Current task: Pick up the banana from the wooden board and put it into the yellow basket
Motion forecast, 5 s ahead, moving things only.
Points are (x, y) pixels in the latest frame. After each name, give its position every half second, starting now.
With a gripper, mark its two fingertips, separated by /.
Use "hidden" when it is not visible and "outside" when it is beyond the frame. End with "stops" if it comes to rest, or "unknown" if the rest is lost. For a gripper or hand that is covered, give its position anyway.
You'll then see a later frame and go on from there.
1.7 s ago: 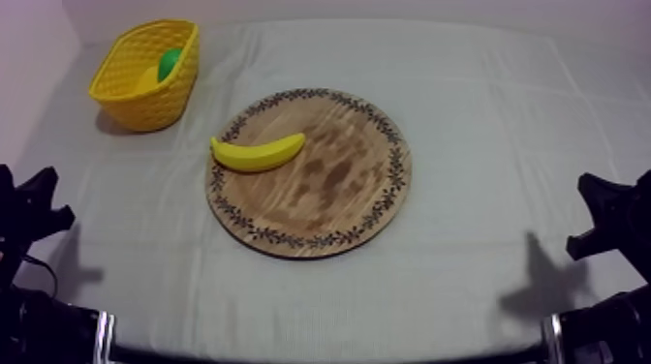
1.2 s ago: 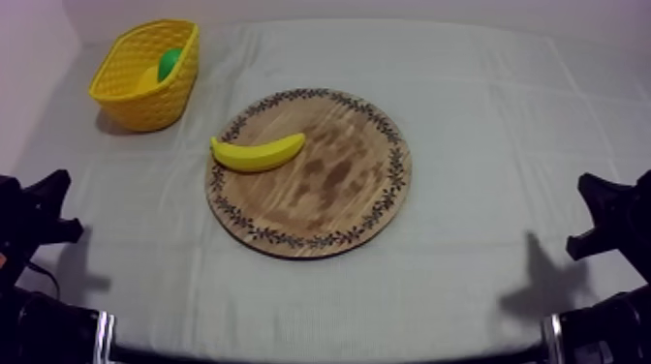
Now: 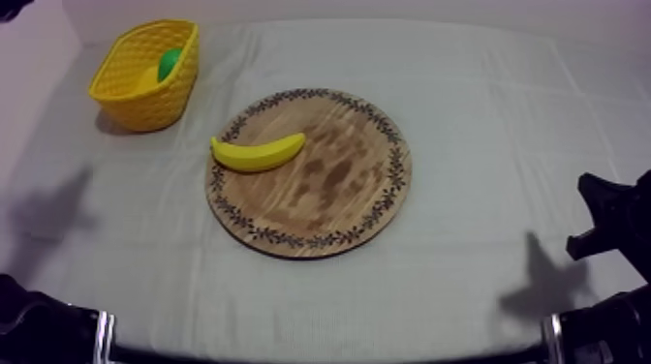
robot's left gripper: outside outside outside outside outside/(178, 2) (155, 16)/(177, 55) (173, 58)/(191, 100) (192, 108)/(204, 150) (218, 129)/(229, 168) (239, 134)/(251, 171) (252, 138)/(263, 173)

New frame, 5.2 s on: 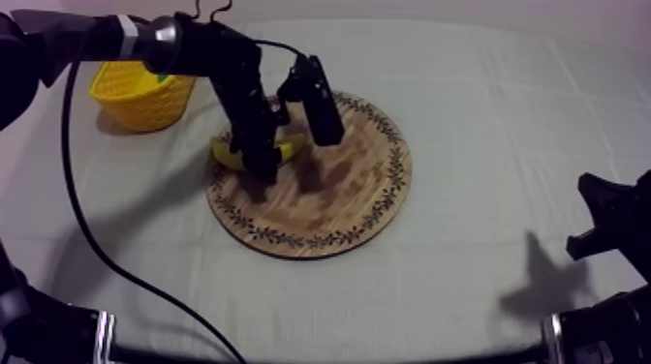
yellow banana: (258, 156) (259, 144) (251, 128) (191, 93) (128, 62) (99, 14) (108, 9) (123, 16) (132, 43) (144, 73) (143, 77)
robot's left gripper: (254, 140)/(264, 174) (256, 144)/(262, 164) (251, 127)/(258, 147) (196, 87)/(206, 108) (122, 71)/(137, 90) outside/(119, 1) outside (119, 5)/(138, 5) (131, 40)/(150, 41) (124, 43)/(154, 44) (117, 37)/(153, 39)

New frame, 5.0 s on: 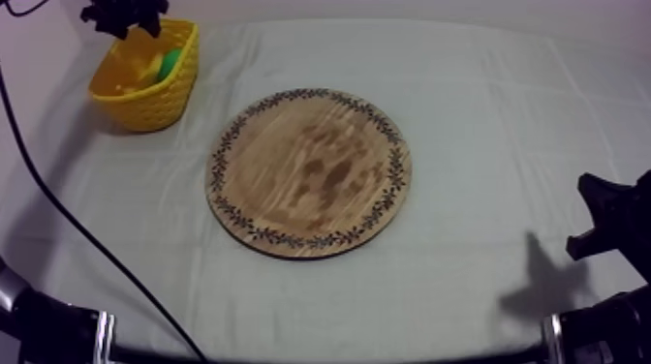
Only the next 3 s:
robot's left gripper: (117, 37)/(153, 39) (108, 7)/(113, 8) outside (32, 39)/(32, 39) (20, 132)/(20, 132) (37, 171)/(37, 171) (50, 187)/(50, 187)

